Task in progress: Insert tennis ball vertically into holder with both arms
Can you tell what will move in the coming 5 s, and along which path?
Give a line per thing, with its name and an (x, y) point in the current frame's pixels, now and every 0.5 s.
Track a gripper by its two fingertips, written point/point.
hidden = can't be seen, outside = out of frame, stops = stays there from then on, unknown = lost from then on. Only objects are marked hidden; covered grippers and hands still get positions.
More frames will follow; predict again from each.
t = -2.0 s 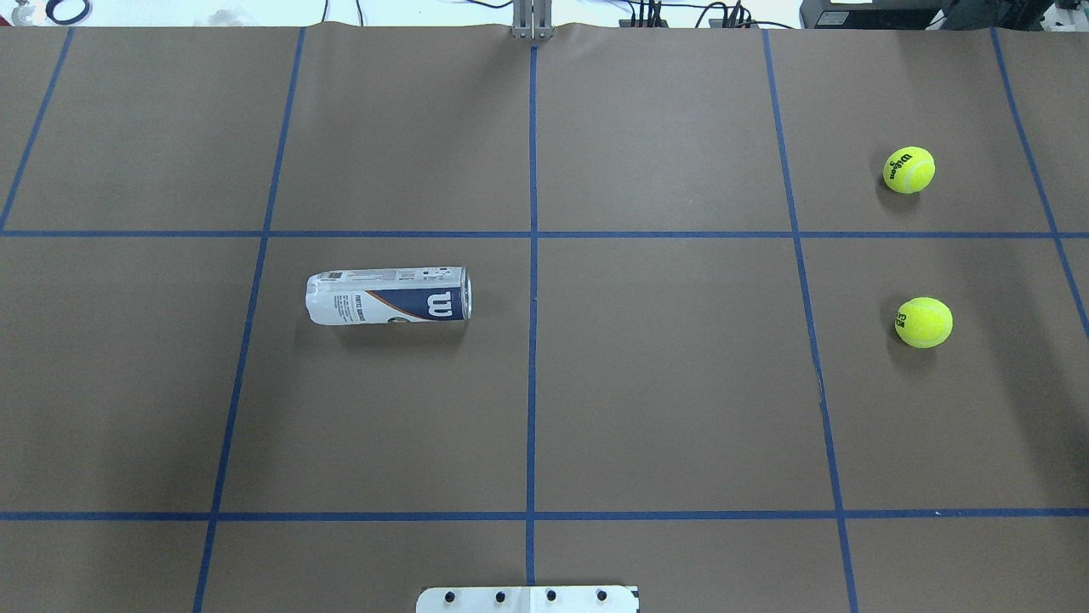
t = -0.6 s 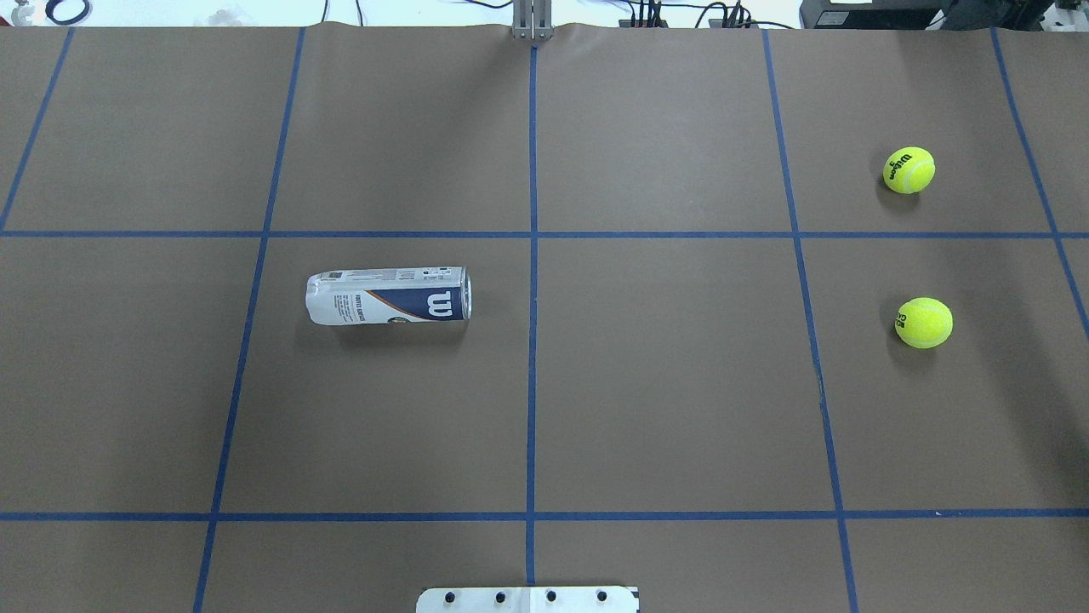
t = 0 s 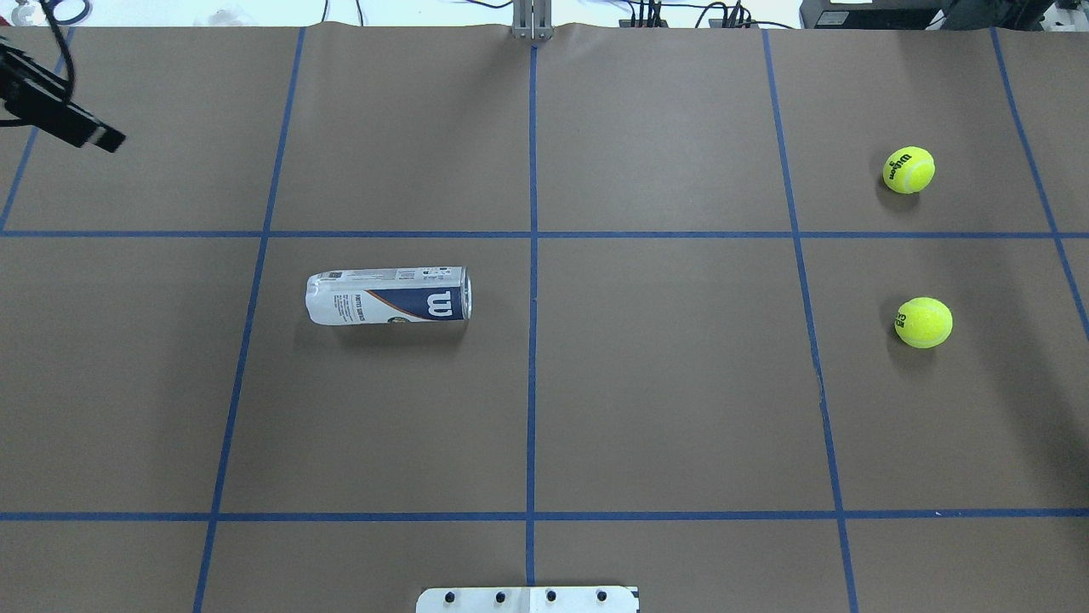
white and blue tennis ball can: (390, 296) (390, 296) (390, 296) (390, 296) (390, 296) (390, 296) (390, 296) (390, 296) (396, 292) (404, 288) (444, 261)
robot's left gripper: (77, 94)/(124, 143) (299, 137)/(335, 204) (415, 240)/(436, 308) (463, 240)/(469, 307) (457, 239)/(459, 303) (461, 245)/(463, 306) (465, 257)/(467, 318) (466, 259)/(468, 319) (464, 261)/(466, 320) (470, 264)/(472, 313) (513, 216)/(523, 269)

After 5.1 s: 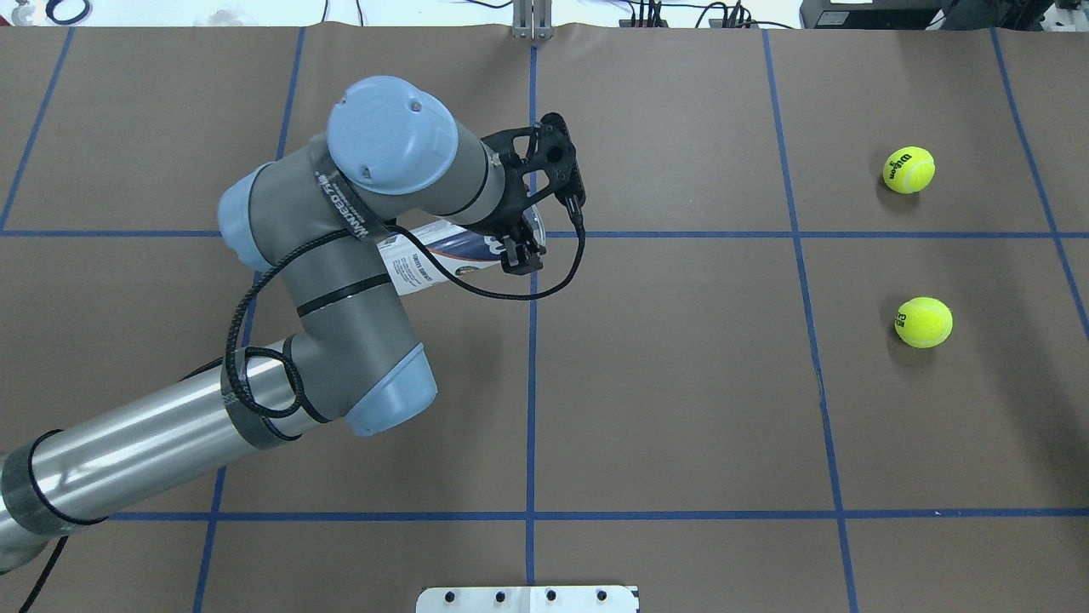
white and blue tennis ball can: (458, 252) (494, 191) (489, 172) (475, 179) (468, 198) (468, 211) (468, 218) (466, 224) stops
robot's left gripper: (522, 195)/(537, 249) (522, 109)/(557, 161) (470, 79)/(512, 124) (443, 117)/(484, 155) (441, 138)/(480, 175) (442, 152)/(481, 188) (444, 160)/(482, 196) (443, 163)/(483, 200) (435, 166)/(481, 210) (442, 153)/(489, 200) (424, 119)/(474, 168)

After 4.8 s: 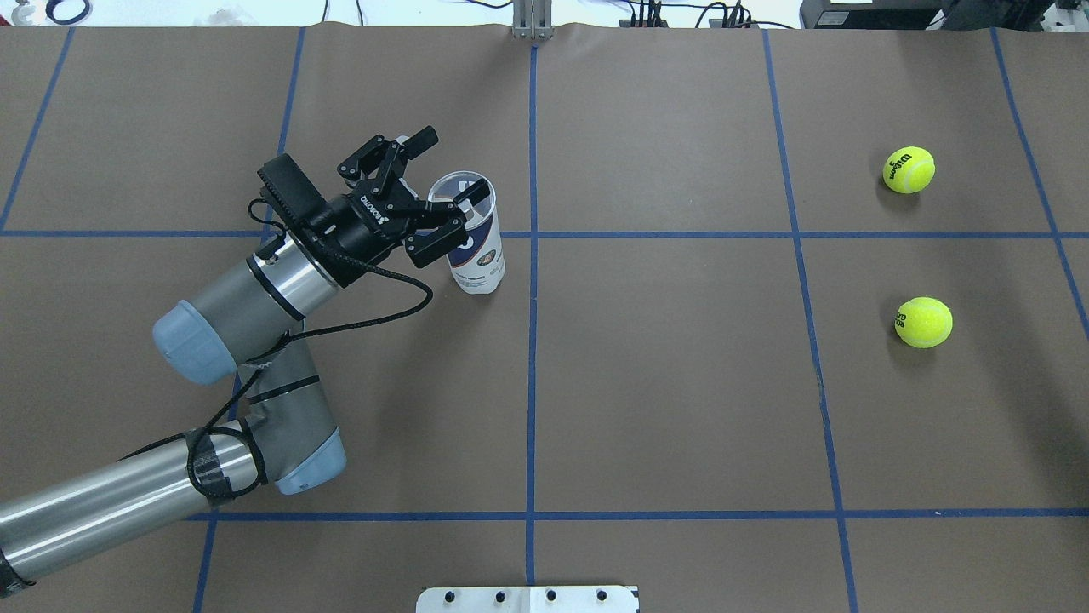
yellow tennis ball: (924, 322) (924, 322) (924, 322) (924, 322) (924, 322) (924, 322) (922, 322) (922, 320) (921, 319) (918, 315) (904, 277)
robot's left gripper: (437, 132)/(486, 181) (371, 102)/(423, 149) (300, 132)/(343, 172) (274, 177)/(312, 216) (277, 182)/(315, 219) (280, 181)/(318, 218) (280, 180)/(317, 218) (279, 181)/(316, 219) (279, 181)/(316, 219) (281, 180)/(318, 219) (300, 183)/(337, 220)
robot's right gripper: outside outside outside (1077, 220)/outside (950, 256)/(1017, 260) (916, 291)/(979, 290) (906, 299)/(964, 297) (896, 307)/(953, 304) (889, 318)/(946, 314) (892, 319)/(934, 315) (879, 283)/(921, 281)

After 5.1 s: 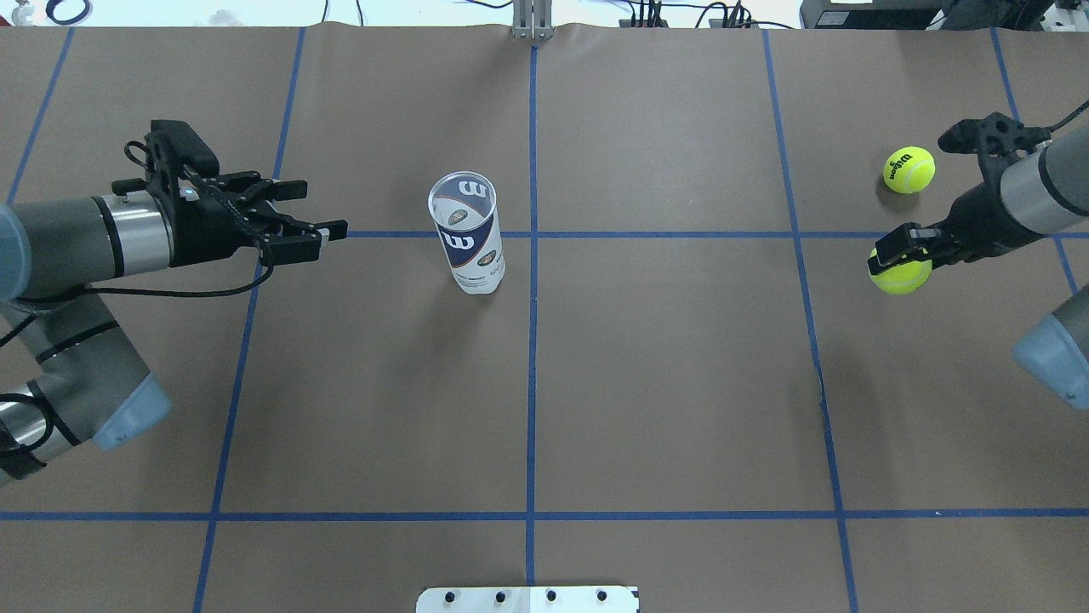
yellow tennis ball: (900, 267) (844, 213) (800, 175) (782, 172) (775, 172) (766, 173) (762, 174) (761, 174) (760, 174) (757, 172) (735, 167)
robot's left gripper: (310, 191)/(347, 228) (365, 242)/(404, 281) (407, 261)/(446, 303) (441, 259)/(480, 300) (449, 256)/(489, 296) (446, 252)/(486, 291) (441, 242)/(482, 280) (440, 237)/(481, 275) (461, 231)/(503, 269) (462, 222)/(505, 259) (458, 217)/(502, 254)
robot's right gripper: (872, 269)/(915, 267) (811, 202)/(857, 205) (769, 170)/(817, 177) (751, 169)/(799, 177) (745, 170)/(793, 177) (736, 173)/(784, 180) (731, 172)/(779, 179) (730, 173)/(779, 180) (732, 174)/(779, 181) (727, 173)/(775, 180) (703, 168)/(752, 177)

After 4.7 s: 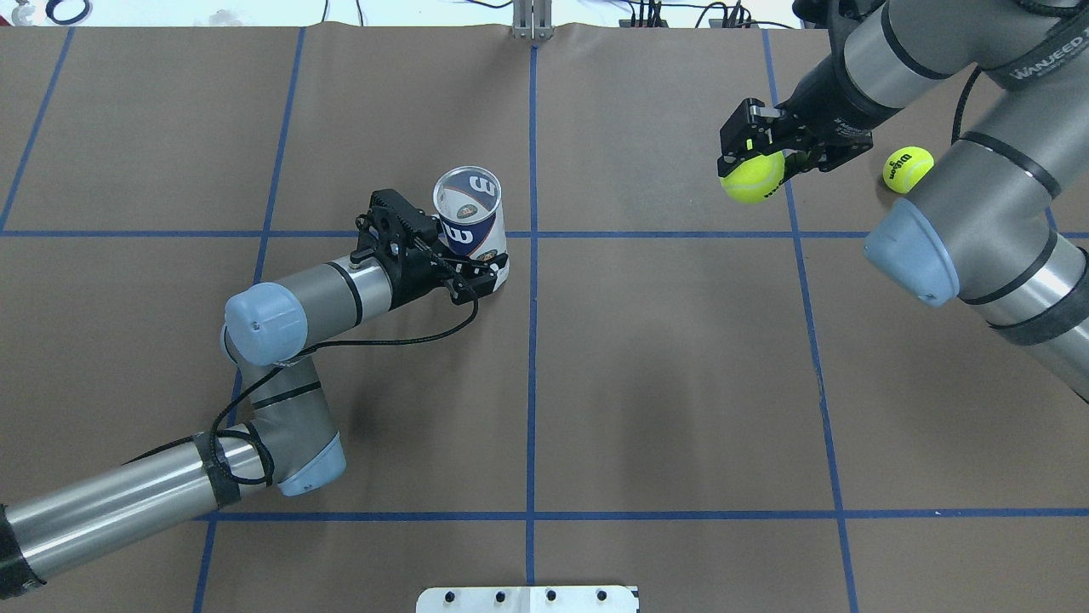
yellow tennis ball: (752, 170) (725, 166) (694, 148) (600, 105) (514, 105) (451, 142) (448, 153) (452, 171) (453, 174) stops
robot's right gripper: (721, 171)/(769, 178) (695, 165)/(744, 174) (665, 146)/(716, 158) (577, 95)/(633, 118) (444, 86)/(503, 110) (414, 139)/(471, 155) (422, 150)/(476, 166) (412, 144)/(485, 166) (402, 135)/(479, 159) (406, 127)/(444, 139) (437, 146)/(437, 146)

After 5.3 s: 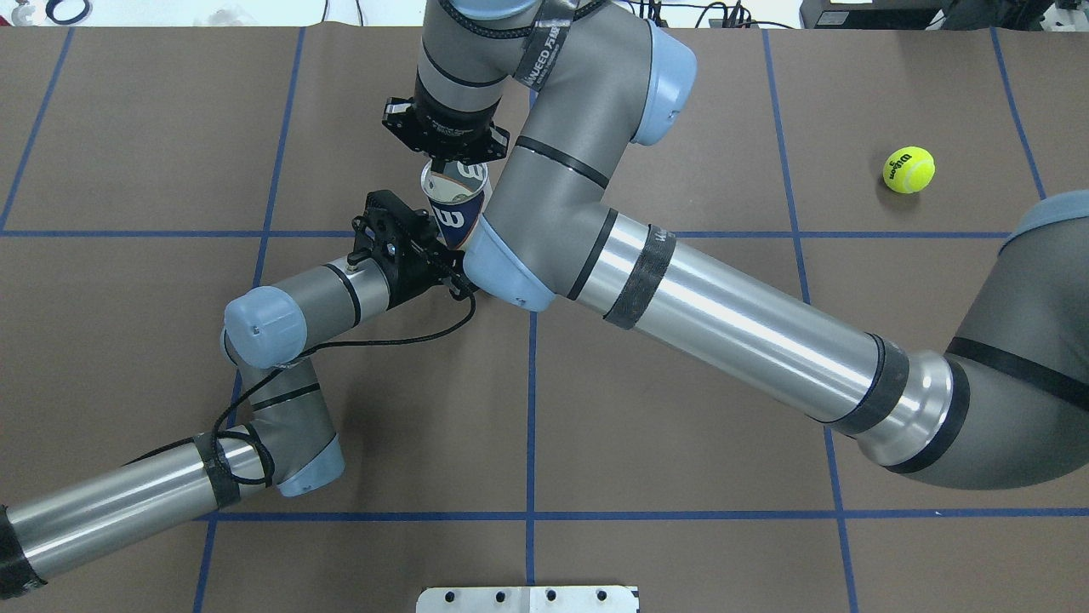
yellow tennis ball: (909, 170) (909, 170) (909, 170) (909, 170) (909, 170) (909, 170) (909, 170) (909, 170) (909, 170) (893, 155) (829, 102)
robot's right gripper: (440, 164)/(440, 164) (435, 158)/(435, 158) (513, 38)/(521, 41) outside (877, 69)/(934, 59) (885, 141)/(938, 126) (880, 171)/(932, 153) (886, 178)/(938, 160) (888, 179)/(931, 164) (885, 166)/(922, 153) (851, 100)/(889, 96)

